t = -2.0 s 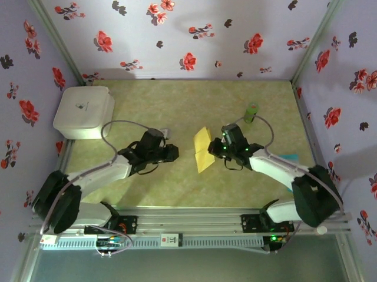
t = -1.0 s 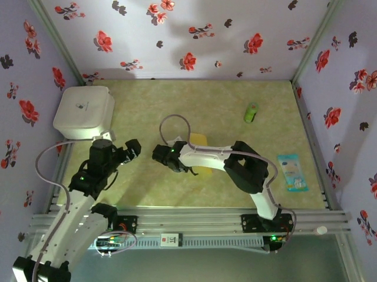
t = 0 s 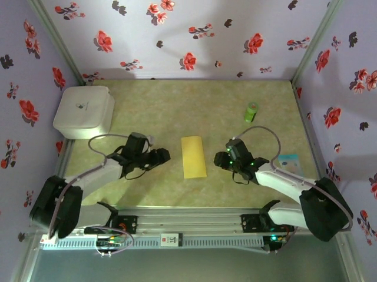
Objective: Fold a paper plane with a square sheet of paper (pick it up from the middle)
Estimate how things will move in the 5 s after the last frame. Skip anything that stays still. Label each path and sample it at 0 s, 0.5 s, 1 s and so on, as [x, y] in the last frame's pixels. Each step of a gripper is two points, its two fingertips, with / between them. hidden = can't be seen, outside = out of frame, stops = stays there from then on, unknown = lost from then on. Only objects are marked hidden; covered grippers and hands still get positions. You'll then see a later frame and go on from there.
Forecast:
robot's left gripper: [160, 162]/[169, 157] [171, 158]/[179, 154] [174, 157]/[181, 154] [176, 158]/[183, 153] [181, 159]/[187, 155] [183, 159]/[188, 156] [185, 158]/[188, 157] [187, 157]/[187, 157] stops
robot's right gripper: [217, 158]/[225, 160] [208, 159]/[212, 161] [201, 157]/[202, 158] [202, 159]/[203, 160] [202, 159]/[203, 159] [202, 159]/[203, 159] [202, 159]/[203, 159] [201, 158]/[203, 159] [193, 161]/[200, 159] [183, 179]/[191, 170] [185, 175]/[191, 167]

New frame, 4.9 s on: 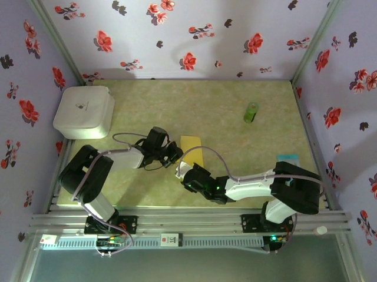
yellow paper sheet: [192, 156] [192, 156] [192, 156] [192, 156] [190, 158] [188, 162] [187, 165] stops
robot's left gripper: [184, 156]/[184, 156] [184, 156]/[184, 156] [184, 156]/[184, 156] [179, 157]/[183, 153] [170, 145]/[174, 142] [184, 140]/[186, 139] [190, 150]/[191, 149] stops
robot's right gripper: [185, 176]/[191, 167] [188, 172]/[191, 168] [189, 170]/[190, 169] [190, 169]/[190, 169] [186, 170]/[186, 170] [182, 174]/[182, 174] [183, 176]/[183, 176] [189, 173]/[189, 173] [193, 171]/[193, 171] stops

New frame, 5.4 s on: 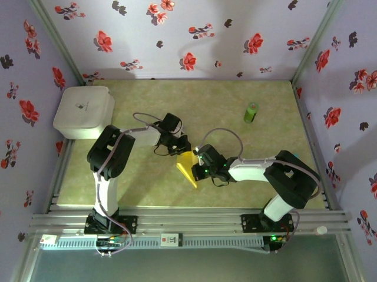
robot's left gripper: [190, 151]/[190, 151] [190, 151]/[190, 151] [186, 149]/[190, 148] [178, 145]/[178, 145] [181, 160]/[181, 160] [185, 161]/[185, 161] [188, 163]/[188, 163] [187, 166]/[187, 166] stops
robot's right gripper: [194, 171]/[194, 171] [194, 171]/[194, 171] [194, 170]/[194, 170] [193, 169]/[194, 169] [194, 167]/[194, 167] [194, 167]/[194, 167] [194, 167]/[194, 167] [194, 167]/[194, 167] [194, 166]/[199, 166] [190, 167]/[191, 168] [185, 173]/[185, 173]

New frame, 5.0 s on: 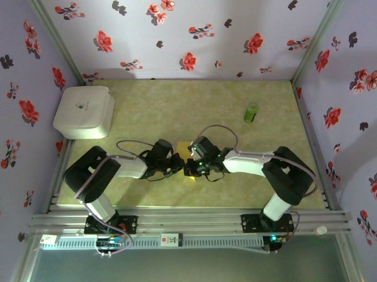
robot's left gripper: [185, 166]/[186, 166] [185, 166]/[185, 166] [185, 166]/[185, 166] [185, 166]/[185, 166] [184, 166]/[184, 166] [183, 165]/[183, 165] [182, 166]/[182, 166] [183, 166]/[183, 166] [183, 167]/[183, 167] [176, 162]/[176, 162] [168, 158]/[168, 158]
robot's right gripper: [185, 173]/[185, 173] [188, 177]/[188, 177] [188, 178]/[189, 178] [193, 183]/[193, 183] [191, 172]/[191, 172] [186, 169]/[186, 169] [188, 173]/[188, 173] stops

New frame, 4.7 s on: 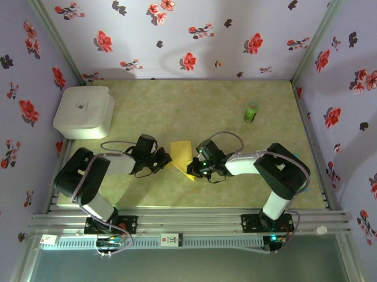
robot's left gripper: [171, 160]/[171, 160] [172, 157]/[172, 157] [177, 162]/[177, 162] [177, 162]/[177, 162] [177, 162]/[177, 162] [177, 162]/[177, 162] [177, 162]/[177, 162] [176, 162]/[176, 162] [170, 164]/[174, 161] [160, 159]/[165, 154] [167, 159]/[170, 155]
robot's right gripper: [188, 172]/[188, 173] [189, 173]/[189, 173] [189, 172]/[189, 172] [181, 166]/[181, 166] [187, 174]/[187, 174] [179, 169]/[179, 169] [187, 175]/[187, 175] [199, 181]/[200, 182] [198, 166]/[203, 168] [190, 163]/[196, 164] [195, 160]/[200, 161]

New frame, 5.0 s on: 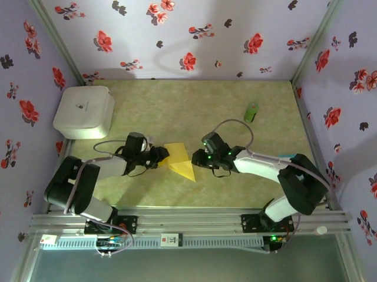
robot's left gripper: [167, 159]/[170, 155] [171, 155]/[171, 155] [172, 152]/[172, 152] [171, 154]/[173, 151] [171, 153]/[173, 151] [172, 153]/[173, 152] [172, 152]/[172, 152] [172, 152]/[172, 152] [171, 153]/[173, 151] [162, 152]/[166, 146] [160, 154]/[165, 148]
robot's right gripper: [194, 160]/[200, 161] [195, 159]/[201, 159] [190, 170]/[197, 166] [188, 174]/[194, 170] [185, 171]/[191, 167] [187, 171]/[190, 168] [187, 171]/[190, 168] [187, 170]/[189, 168] [188, 169]/[188, 169] stops

